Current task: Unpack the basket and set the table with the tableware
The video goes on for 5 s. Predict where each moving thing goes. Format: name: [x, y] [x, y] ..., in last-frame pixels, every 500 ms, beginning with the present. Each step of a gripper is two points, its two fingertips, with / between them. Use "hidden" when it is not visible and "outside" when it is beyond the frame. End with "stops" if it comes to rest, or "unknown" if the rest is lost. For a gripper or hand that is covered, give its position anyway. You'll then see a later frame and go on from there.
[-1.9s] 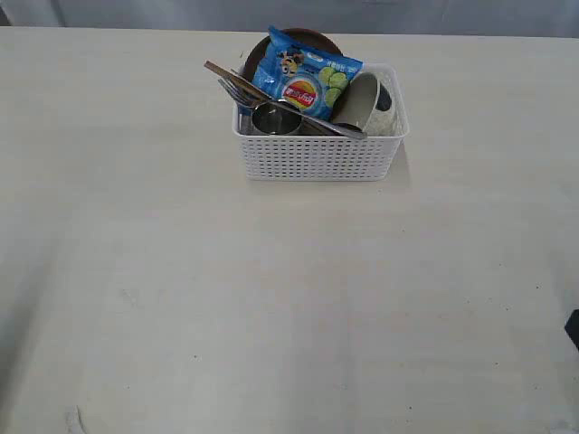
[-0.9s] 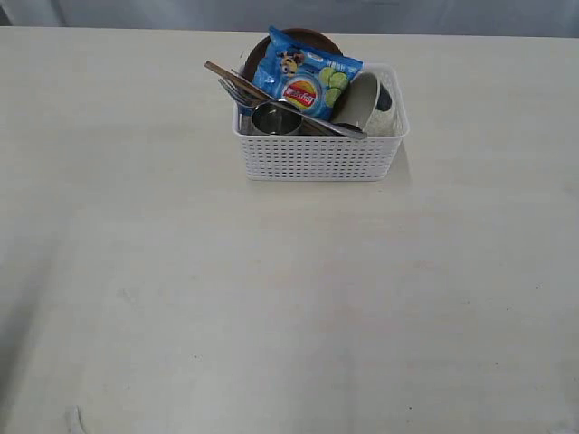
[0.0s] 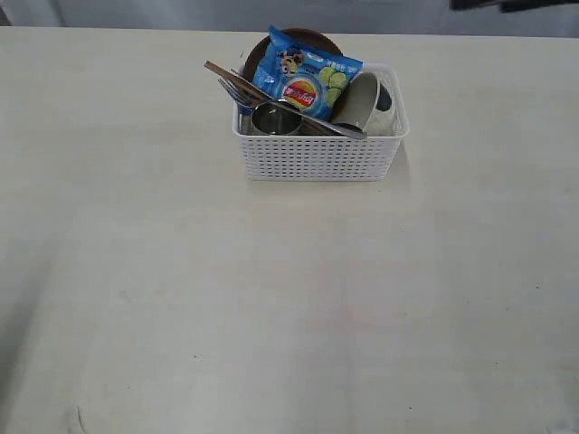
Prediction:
metal fork: [291, 110] [291, 110] [291, 110] [291, 110] [292, 110] [295, 102] [303, 58] [291, 39] [247, 135] [203, 231] [229, 247]
robot's right gripper: outside [294, 112]/[327, 101] [305, 127]/[334, 112] [307, 122]/[335, 105] [312, 133]/[338, 115] [320, 129]/[326, 125] [319, 83]/[326, 78] [286, 56]/[295, 51] [228, 199]/[240, 196] [202, 260]/[213, 260] [247, 272]/[257, 271]

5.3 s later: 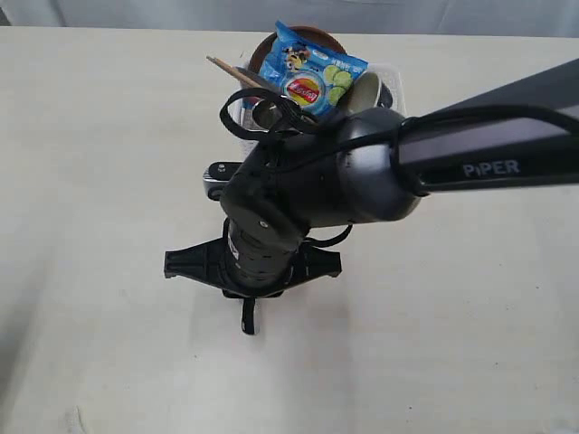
metal fork: [245, 256] [249, 271] stops
stainless steel cup: [278, 125] [278, 125] hidden [278, 125] [279, 125] [274, 115] [264, 66] [235, 77] [195, 143] [180, 156] [190, 133]
robot's right gripper: [245, 287]/[255, 286] [229, 285]/[267, 283] [264, 108]/[305, 111] [286, 111]/[322, 117] [281, 127]/[313, 133] [295, 125]/[299, 126] [291, 68]/[295, 68] outside [196, 199]/[201, 196] [220, 124]/[225, 124] [211, 123]/[215, 122]

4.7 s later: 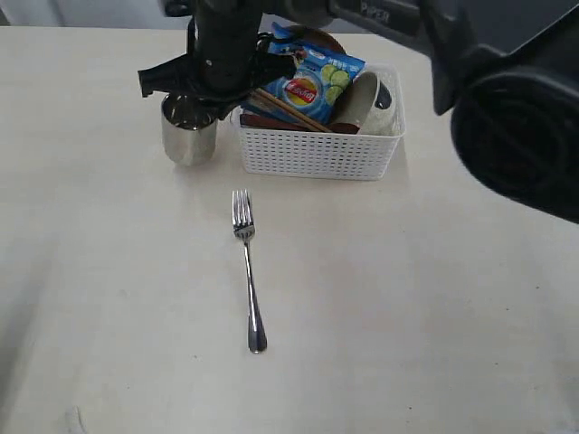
stainless steel cup: [189, 129] [191, 136] [193, 142] stops
wooden chopstick: [267, 100] [267, 100] [267, 100] [267, 100] [267, 100] [273, 93] [306, 32] [415, 11] [517, 166] [486, 237] [432, 246]
wooden chopstick: [273, 98] [273, 98] [273, 98] [273, 98] [273, 98] [278, 91] [309, 31] [417, 11] [519, 166] [506, 226] [474, 232]
robot's right gripper: [213, 115]/[217, 115] [199, 126]/[223, 120] [201, 35]/[228, 24] [243, 88]/[265, 74] [264, 104]/[284, 87] [275, 111]/[284, 103] [274, 40]/[279, 36] outside [525, 152]/[533, 151] [476, 223]/[483, 223] [454, 209]/[484, 209]

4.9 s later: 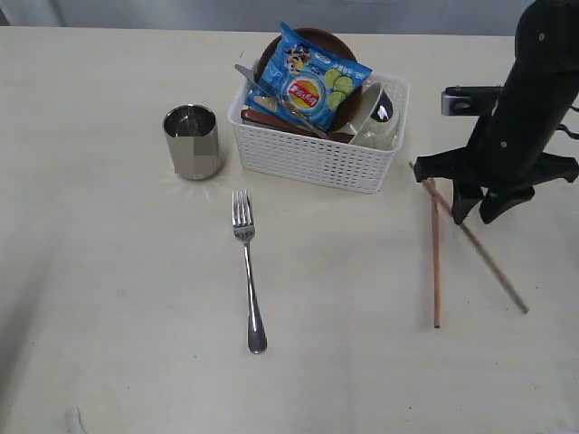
wooden chopstick: [436, 247] [418, 244] stops
wooden chopstick: [469, 237] [495, 211] [522, 191] [541, 176] [548, 172] [539, 179] [524, 190] [514, 196] stops
robot's right gripper: [454, 217]/[484, 217] [433, 131]/[462, 132] [457, 53]/[490, 48] outside [573, 178]/[573, 178] [552, 184]/[552, 184] [558, 103]/[558, 103] outside [258, 104]/[280, 91] [264, 94]/[285, 80] [263, 98]/[284, 85]

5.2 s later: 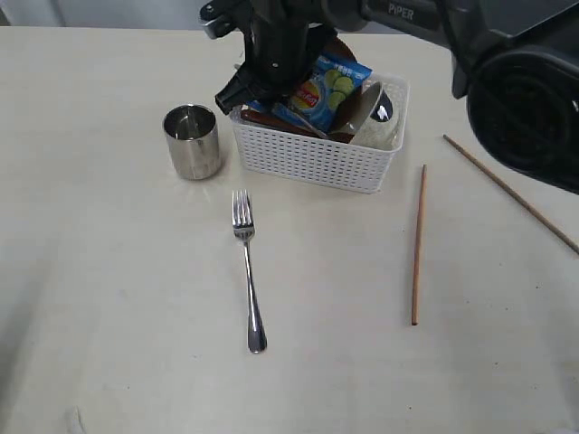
metal table knife: [284, 103] [291, 98] [283, 65] [257, 80] [206, 177] [156, 274] [168, 291] [178, 290] [184, 289] stops
robot's right gripper: [266, 108]/[286, 94] [285, 99]/[286, 98] [277, 45]/[278, 45] [235, 2]/[237, 2] [151, 167]/[153, 166] [135, 247]/[137, 247] [172, 253]/[174, 253] [165, 252]/[180, 253] [146, 247]/[183, 250] [146, 292]/[187, 288] [158, 309]/[196, 308]

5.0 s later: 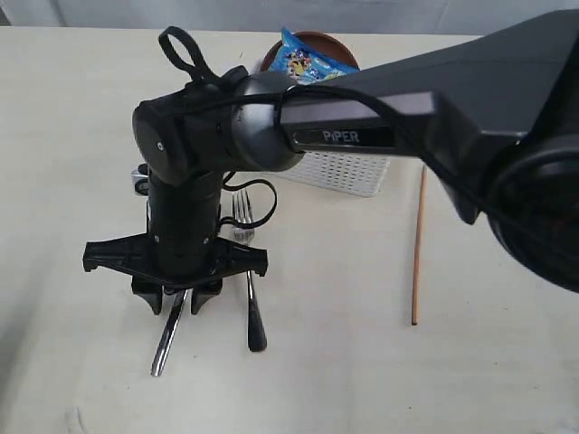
metal fork: [249, 271] [249, 271] [249, 271] [249, 271] [249, 271] [249, 271] [249, 271] [216, 279] [174, 287] [177, 291] [166, 286]
metal table knife: [184, 289] [171, 289] [159, 289] [147, 289] stops
robot's right gripper: [158, 309]/[196, 308] [169, 310]/[181, 310] [151, 305]/[151, 305] [152, 288]/[152, 288] [235, 234]/[235, 234] [232, 253]/[263, 251] [231, 268]/[265, 263] [207, 272]/[211, 273] [173, 275]/[178, 276] [174, 277]/[179, 277] [161, 275]/[172, 276]

